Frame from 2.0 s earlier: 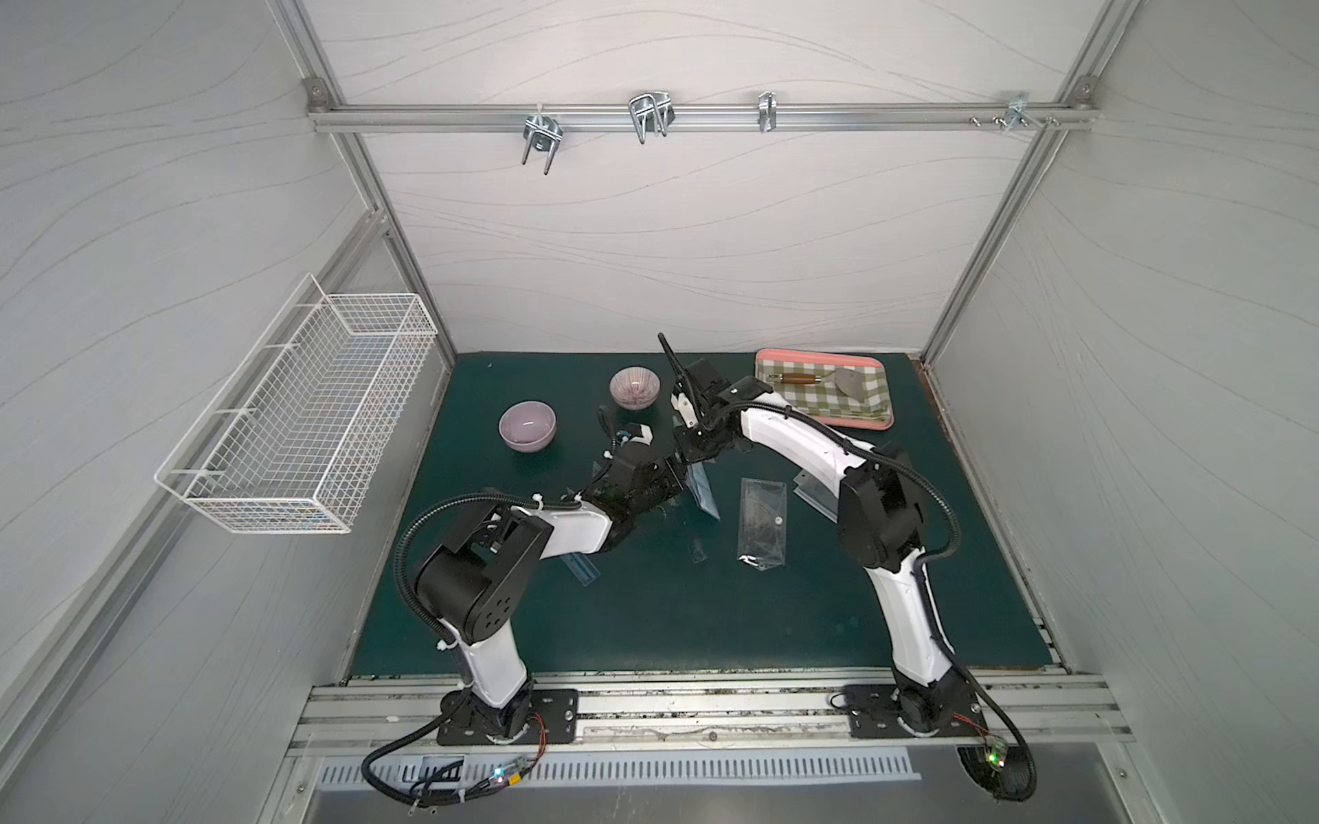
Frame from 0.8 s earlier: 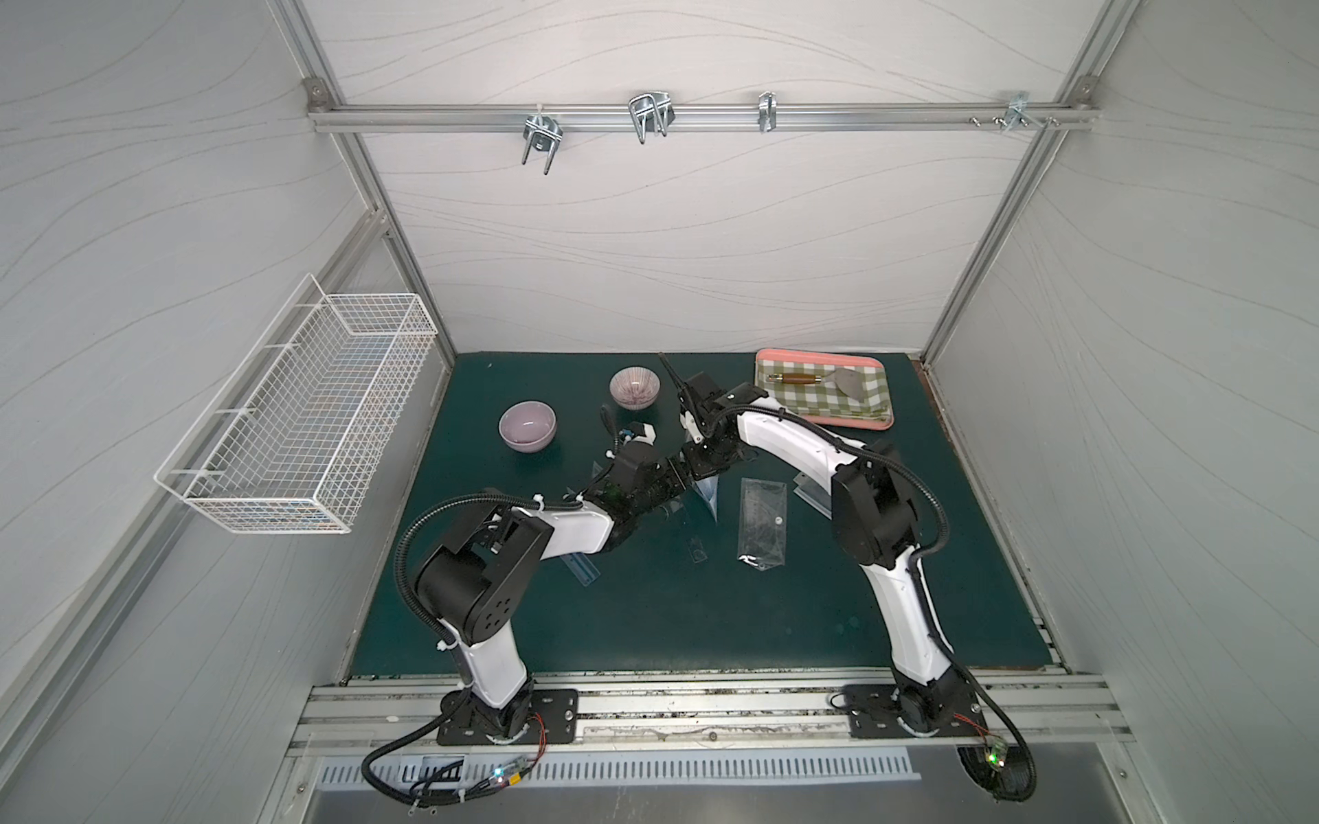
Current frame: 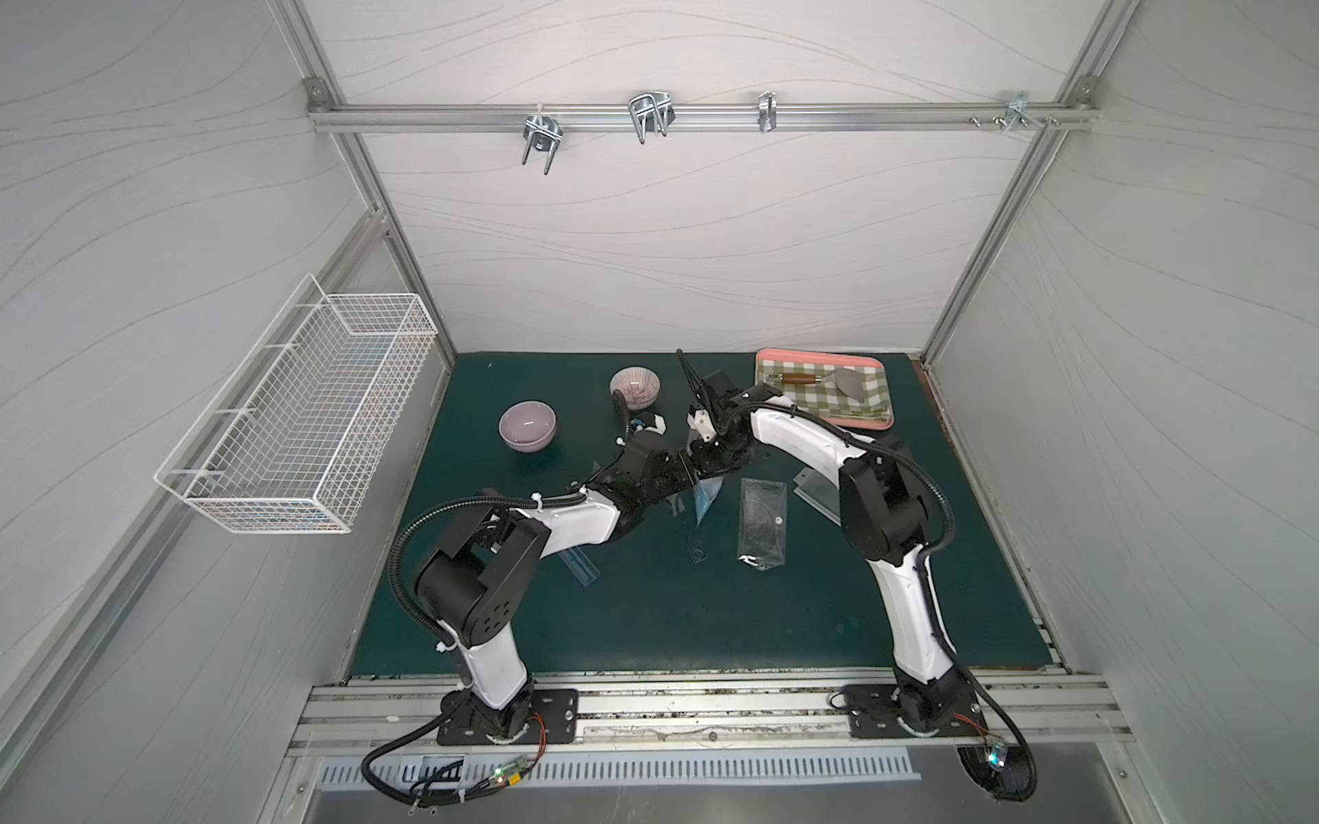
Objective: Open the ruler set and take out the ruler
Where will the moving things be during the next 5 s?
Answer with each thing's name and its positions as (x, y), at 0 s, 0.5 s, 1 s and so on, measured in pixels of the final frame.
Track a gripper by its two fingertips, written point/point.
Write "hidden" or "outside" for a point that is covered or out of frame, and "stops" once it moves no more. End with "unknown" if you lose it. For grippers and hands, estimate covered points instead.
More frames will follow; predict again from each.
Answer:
robot's right gripper: (697, 476)/(709, 473) (701, 475)/(701, 475) (705, 467)/(705, 467) (707, 461)/(707, 461) (710, 461)/(716, 460) (712, 448)/(720, 445) (713, 452)/(714, 452) (715, 451)/(716, 450) (705, 454)/(705, 454) stops

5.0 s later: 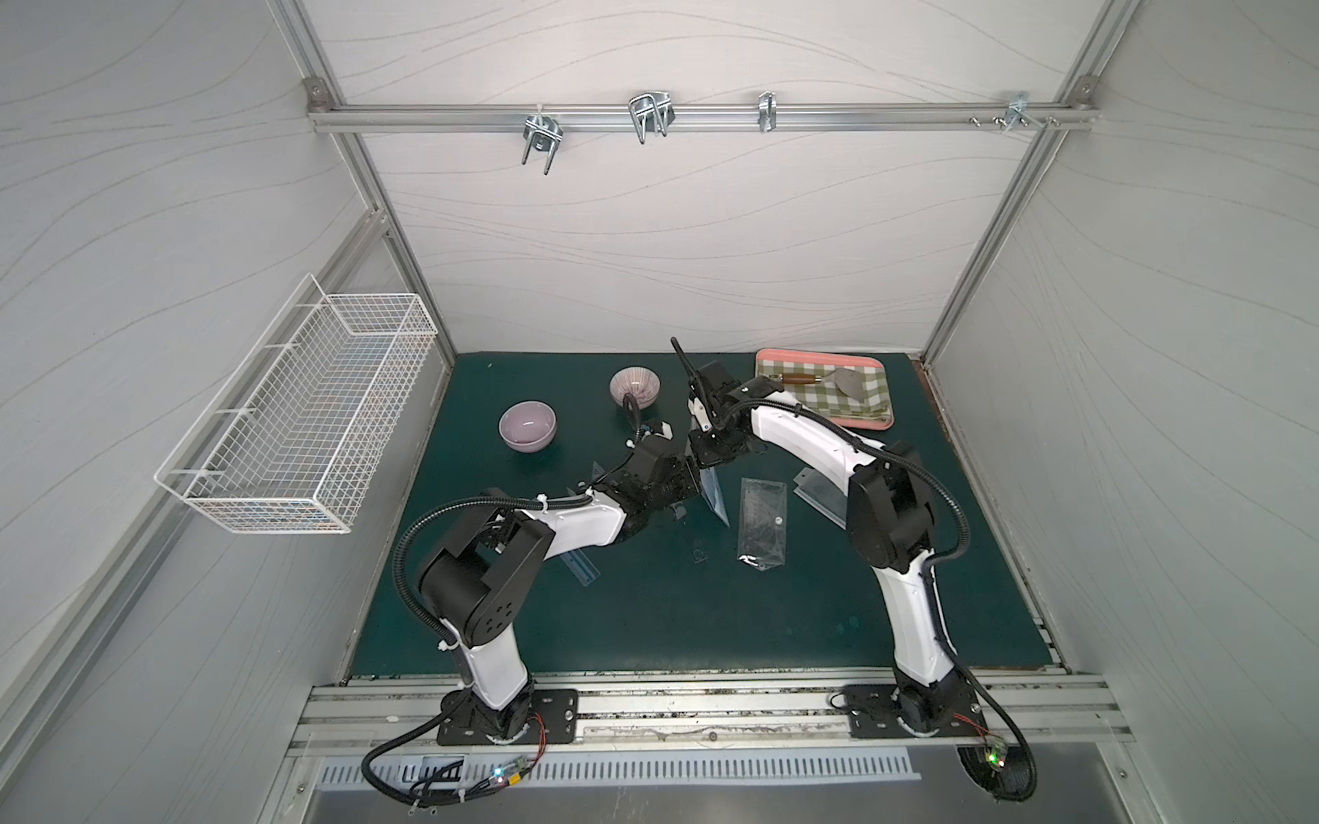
ruler set sleeve with blue card: (707, 480) (708, 481) (710, 482) (712, 482) (713, 482) (715, 478) (715, 463) (707, 455) (608, 433) (636, 438) (664, 443)
small clear triangle ruler: hidden hidden hidden hidden hidden hidden hidden (721, 437) (725, 472) (716, 483) (706, 494)
robot's left gripper: (697, 471)/(697, 471) (697, 471)/(697, 471) (697, 471)/(697, 471) (699, 471)/(699, 471) (701, 472)/(701, 472) (702, 470)/(702, 470) (707, 458)/(707, 458) (698, 456)/(698, 456) (595, 442)/(595, 442) (553, 513)/(553, 513) (611, 479)/(611, 479)
robot's right gripper: (708, 458)/(708, 458) (704, 464)/(712, 461) (702, 471)/(713, 467) (705, 471)/(716, 466) (713, 467)/(715, 466) (716, 463)/(716, 463) (718, 444)/(719, 444) (737, 420)/(737, 420) (727, 467)/(727, 467) (707, 501)/(707, 501) (710, 494)/(728, 491)

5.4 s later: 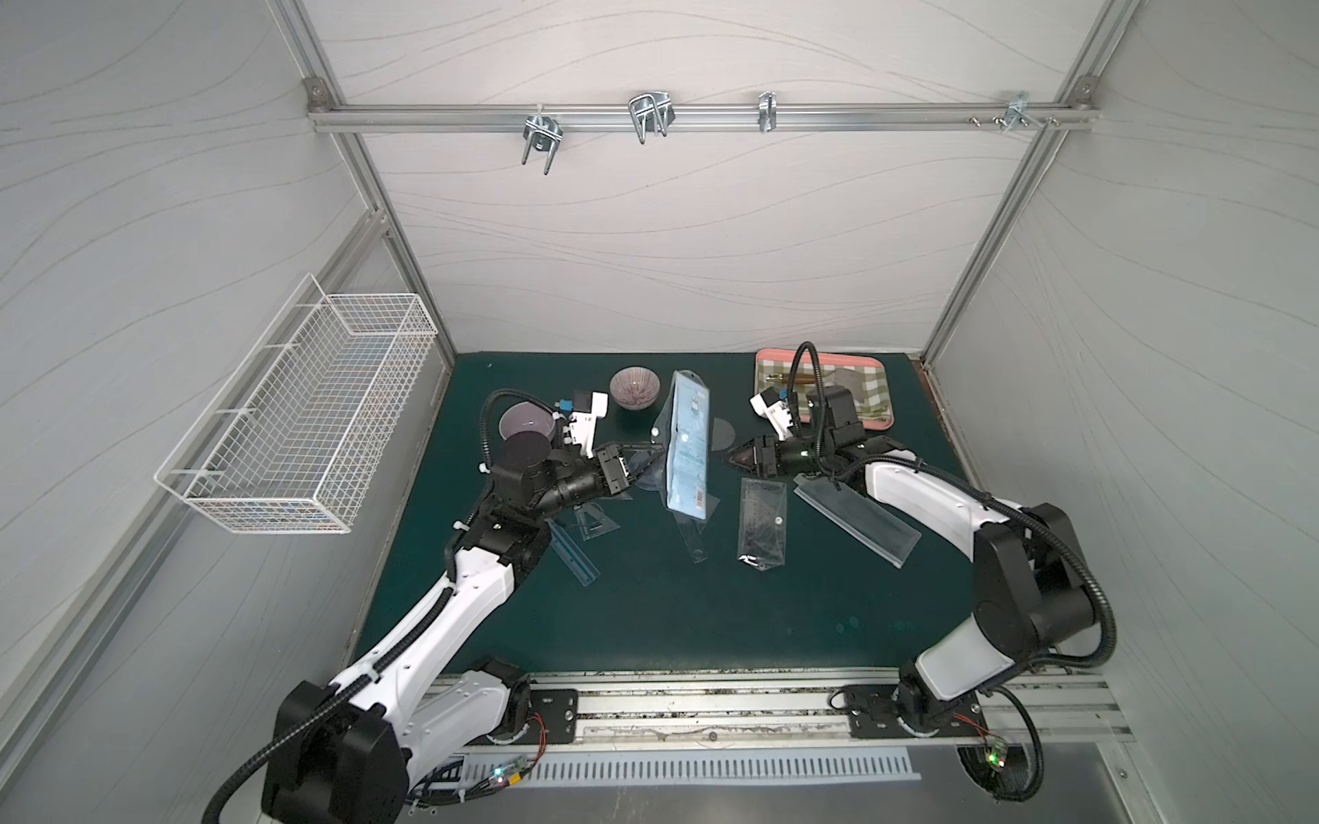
ruler set sleeve with blue card: (686, 447) (695, 441) (697, 438) (697, 436) (723, 429) (806, 455) (846, 480) (855, 496) (864, 513) stops
robot's left gripper: (660, 447)/(660, 447) (668, 443)/(668, 443) (671, 442)/(671, 442) (672, 441)/(672, 441) (668, 450)/(673, 449) (653, 458)/(675, 451) (669, 475)/(706, 471) (698, 502)/(734, 505) (725, 512)/(757, 516) (747, 502)/(764, 504) (753, 509)/(757, 509)
robot's right gripper: (722, 460)/(735, 460) (725, 437)/(731, 436) (720, 420)/(720, 421) (712, 406)/(710, 407) (726, 406)/(726, 406) (822, 418)/(822, 419) (874, 486)/(874, 486) (902, 486)/(916, 500) (892, 462)/(911, 474) (843, 468)/(861, 476) (797, 512)/(804, 514)

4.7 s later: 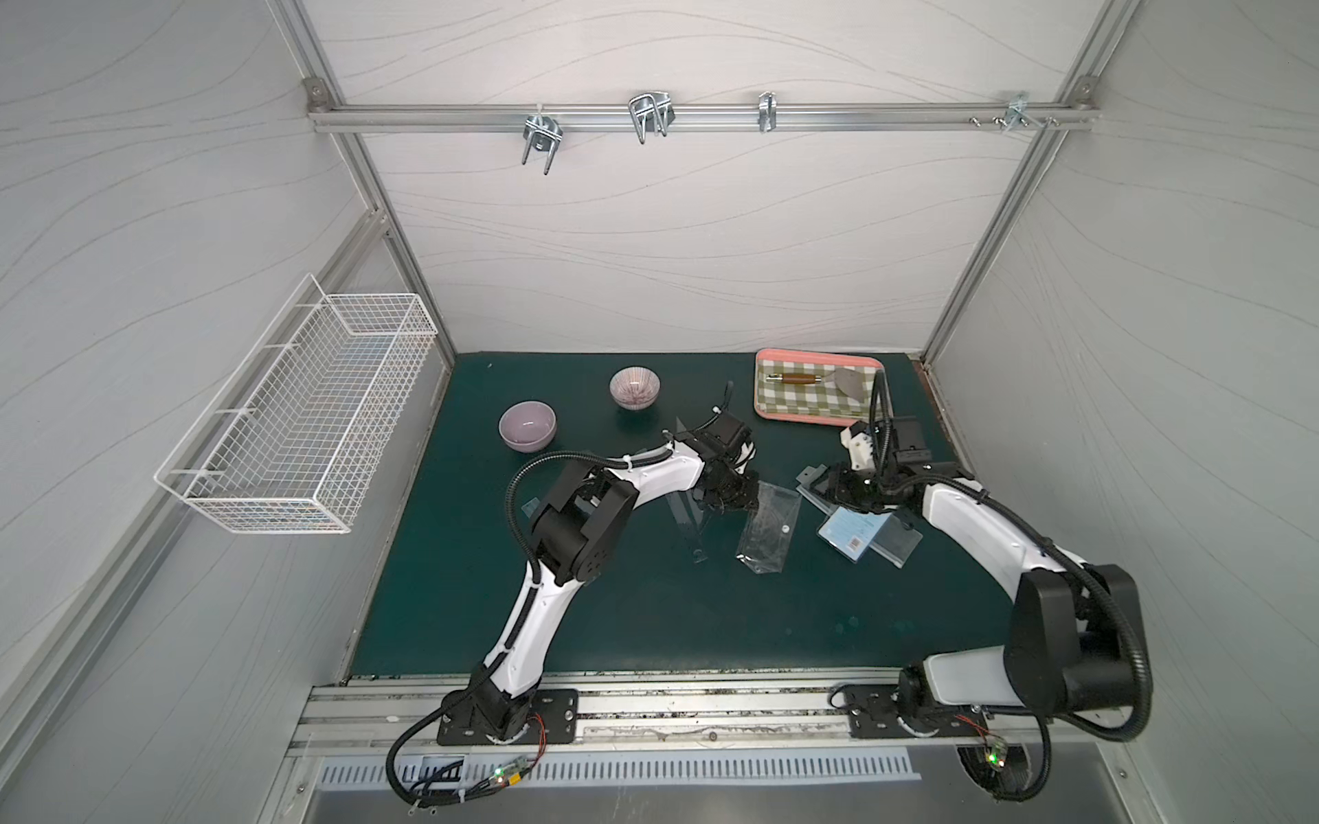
clear plastic pouch: (769, 527) (769, 527) (767, 526) (755, 506) (741, 484) (736, 461) (738, 446) (739, 444) stops
wide clear triangle ruler: (769, 527) (769, 527) (767, 526) (755, 506) (741, 484) (736, 461) (738, 446) (739, 444) stops
narrow clear triangle ruler: (769, 527) (769, 527) (767, 526) (755, 506) (741, 484) (736, 461) (738, 446) (739, 444) stops
robot's left gripper: (752, 506)/(759, 507) (755, 509)/(758, 509) (754, 509)/(768, 508) (760, 507)/(761, 507) (736, 470)/(737, 470) (726, 444)/(727, 444) (725, 436)/(725, 436) stops
robot's right gripper: (814, 487)/(829, 492) (795, 526)/(801, 527) (787, 517)/(793, 518) (786, 515)/(792, 516) (774, 480)/(790, 480) (753, 468)/(774, 464) (755, 454)/(776, 449) (757, 446)/(772, 441) (762, 443)/(772, 438) (764, 436)/(764, 436) (772, 430)/(772, 430)

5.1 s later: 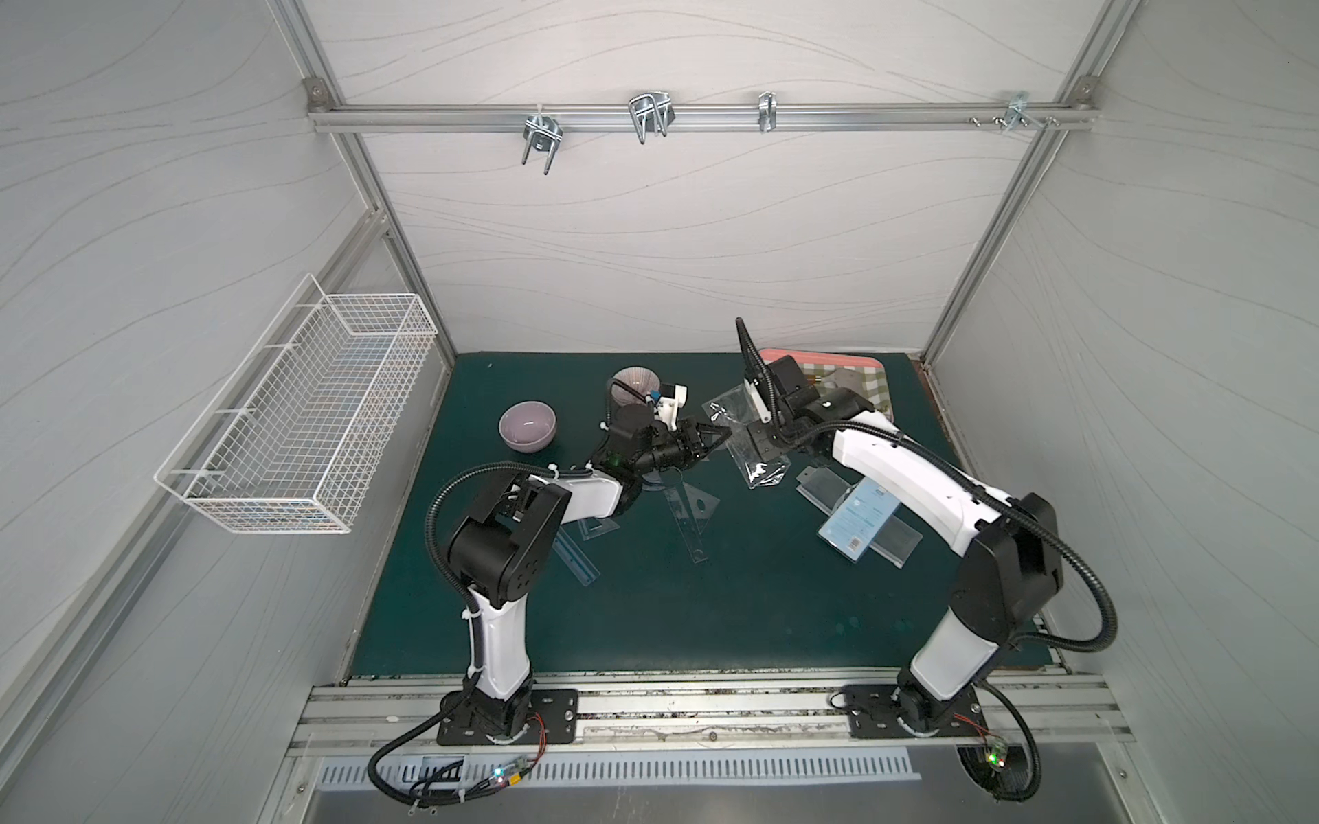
robot's left gripper: (728, 433)/(728, 433) (729, 435)/(729, 435) (717, 447)/(727, 436) (700, 447)/(722, 433) (715, 448)/(734, 439) (730, 454)/(741, 445) (741, 453)/(749, 447) (734, 467)/(743, 462) (730, 458)/(742, 451) (741, 458)/(744, 456) (745, 458)/(745, 458)

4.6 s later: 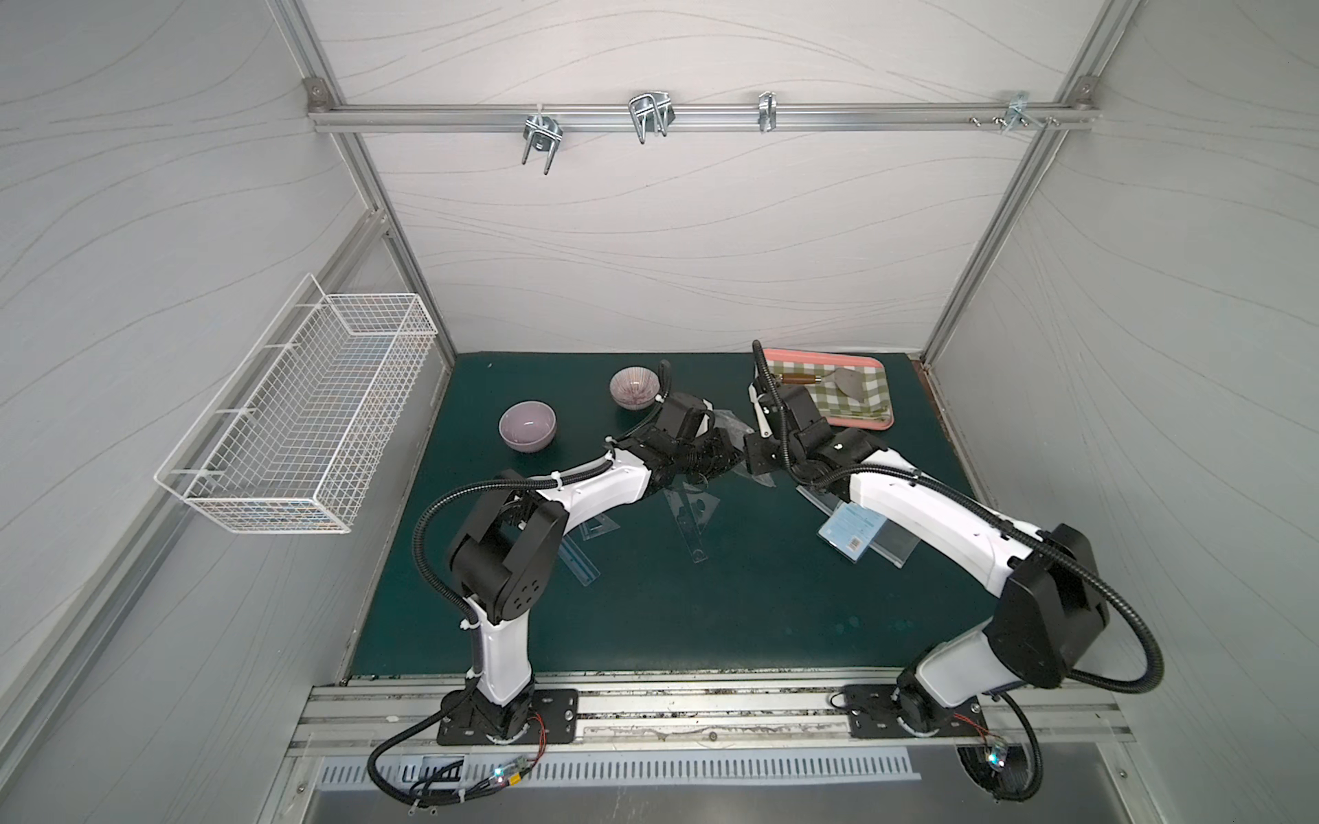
clear plastic pouch: (742, 447) (744, 447) (751, 449) (771, 445) (787, 441) stops
wide clear triangle ruler: (738, 445) (740, 445) (744, 449) (741, 472) (738, 494) (746, 511) (751, 523) (767, 523) (778, 521) stops
narrow clear triangle ruler: (738, 445) (740, 445) (744, 449) (741, 472) (738, 494) (746, 511) (749, 521) (752, 523) (743, 511) (742, 489) (746, 480)
robot's left gripper: (742, 457)/(743, 457) (746, 459)/(746, 459) (740, 456)/(740, 456) (731, 471)/(731, 471) (731, 498)/(731, 498) (743, 518)/(743, 518) (741, 522)/(744, 521) (744, 519)/(744, 519) (734, 508)/(734, 508) (733, 460)/(733, 460) (737, 475)/(737, 475)
robot's right gripper: (757, 439)/(757, 439) (766, 437)/(766, 437) (774, 444)/(774, 444) (788, 439)/(788, 439) (808, 428)/(808, 427) stops

